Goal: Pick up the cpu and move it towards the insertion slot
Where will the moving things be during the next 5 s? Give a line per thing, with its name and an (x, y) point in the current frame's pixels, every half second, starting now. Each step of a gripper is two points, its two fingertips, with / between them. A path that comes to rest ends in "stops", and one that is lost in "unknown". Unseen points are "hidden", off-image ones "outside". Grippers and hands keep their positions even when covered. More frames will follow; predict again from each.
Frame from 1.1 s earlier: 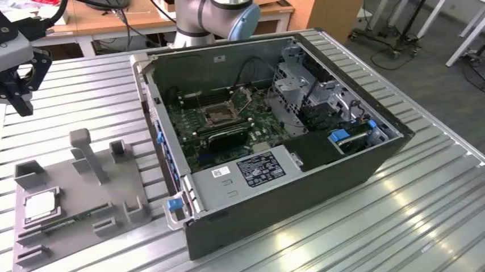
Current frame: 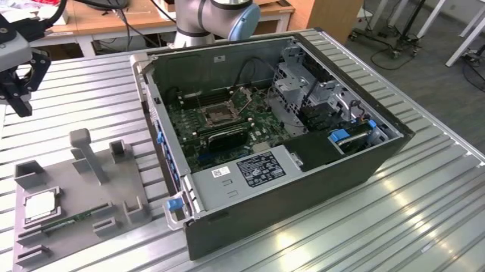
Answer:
gripper: (78, 153)/(77, 153) (76, 154)/(76, 154) (75, 154)/(75, 155) (75, 155)/(75, 155) (75, 155)/(74, 155) (72, 156)/(72, 156) (69, 157)/(68, 157) (66, 157)/(65, 158) (63, 159)/(62, 159) (60, 162)/(60, 162) (57, 164)/(57, 164)

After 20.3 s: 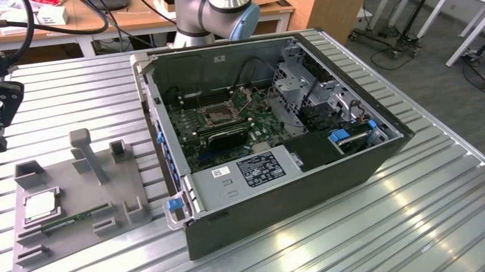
gripper: (57, 187)/(57, 187) (57, 188)/(57, 188) (58, 189)/(58, 189) (59, 190)/(58, 190) (60, 191)/(59, 191) (60, 192)/(60, 192) (60, 192)/(60, 192) (60, 194)/(59, 194) (61, 196)/(60, 196) stops

